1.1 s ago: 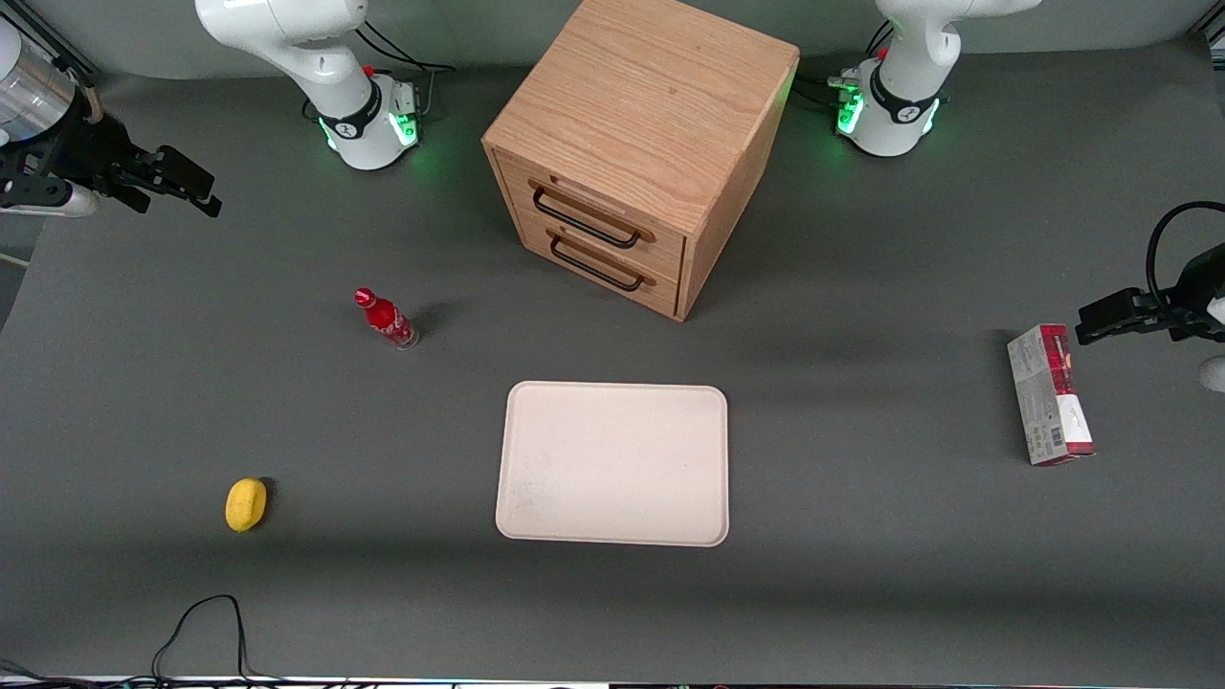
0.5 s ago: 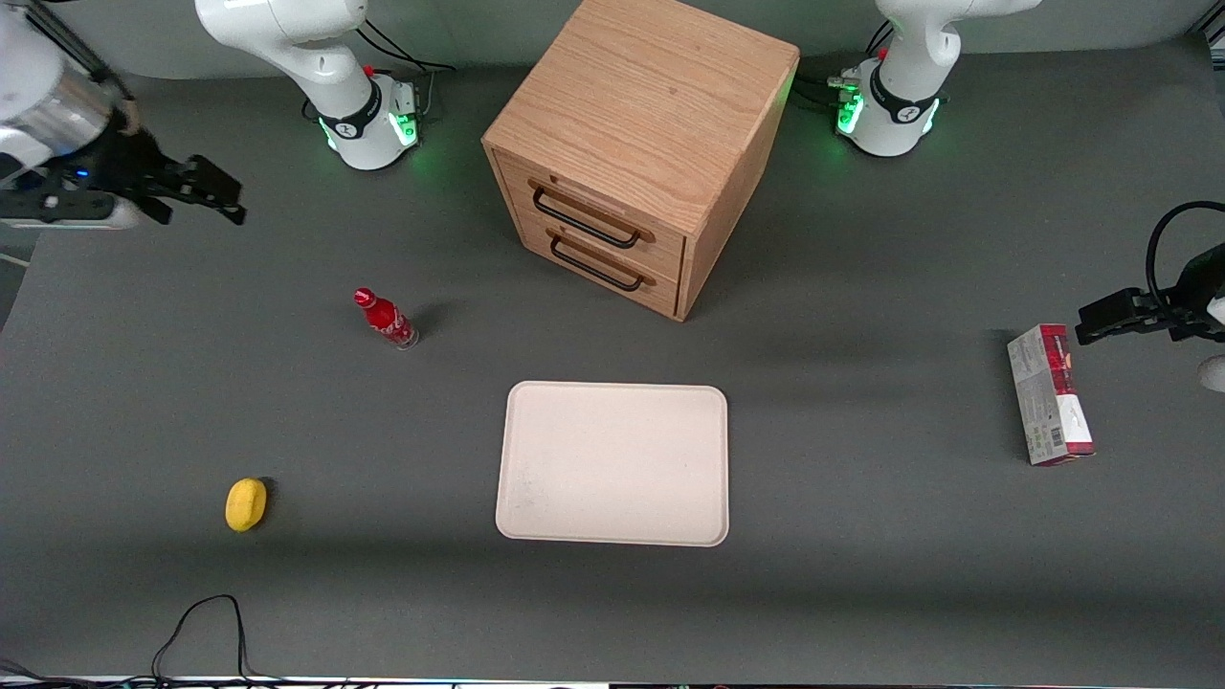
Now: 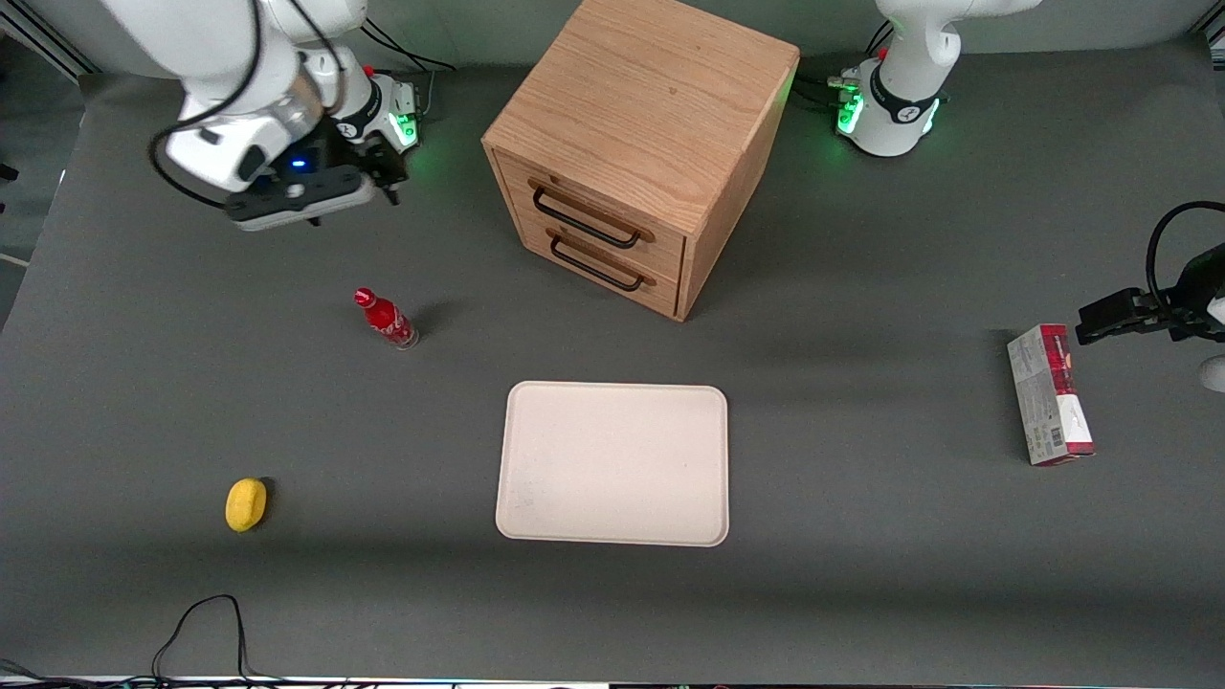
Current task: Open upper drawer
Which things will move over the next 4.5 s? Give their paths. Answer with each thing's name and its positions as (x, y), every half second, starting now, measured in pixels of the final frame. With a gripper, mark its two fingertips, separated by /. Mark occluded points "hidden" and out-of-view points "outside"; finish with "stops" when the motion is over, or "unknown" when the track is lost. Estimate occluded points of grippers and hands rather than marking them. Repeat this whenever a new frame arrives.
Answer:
wooden upper drawer with black handle: (632, 157) (632, 157) (632, 157) (632, 157) (630, 159) (612, 186) (562, 264) (544, 291) stops
gripper: (319, 218)/(392, 199) (472, 188)/(527, 140) (521, 210)/(558, 153) (549, 252)/(580, 199) (555, 277)/(584, 226) (536, 313)/(568, 263) (458, 413)/(496, 362) (432, 439)/(473, 387) (343, 421)/(408, 378) (198, 295)/(273, 282)

